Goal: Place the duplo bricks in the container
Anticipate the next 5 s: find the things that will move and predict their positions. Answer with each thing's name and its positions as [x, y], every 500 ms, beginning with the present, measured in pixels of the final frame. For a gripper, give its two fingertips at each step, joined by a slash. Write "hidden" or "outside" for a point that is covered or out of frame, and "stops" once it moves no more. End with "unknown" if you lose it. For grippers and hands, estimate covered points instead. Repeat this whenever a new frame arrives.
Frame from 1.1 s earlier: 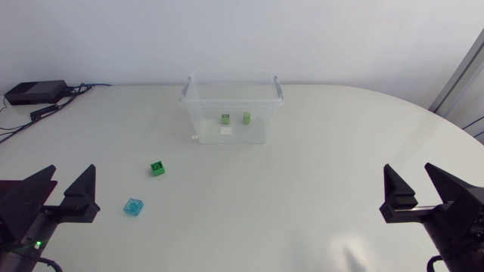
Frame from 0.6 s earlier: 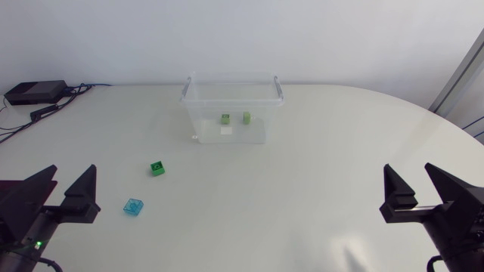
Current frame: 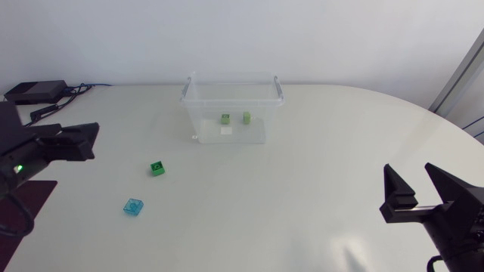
translucent blue duplo brick: [133, 207] [133, 207] [133, 207] [134, 207] [137, 190] [156, 135] [183, 89] [213, 124] stops
robot's left gripper: [64, 130]/[104, 130] [105, 169]/[137, 171] [117, 193]/[145, 201] [122, 209]/[145, 219] [129, 207]/[138, 209] [150, 139]/[160, 142] [191, 71]/[201, 74] [184, 78]/[209, 82] [131, 63]/[166, 70] [127, 131]/[147, 148] [146, 158]/[159, 175]

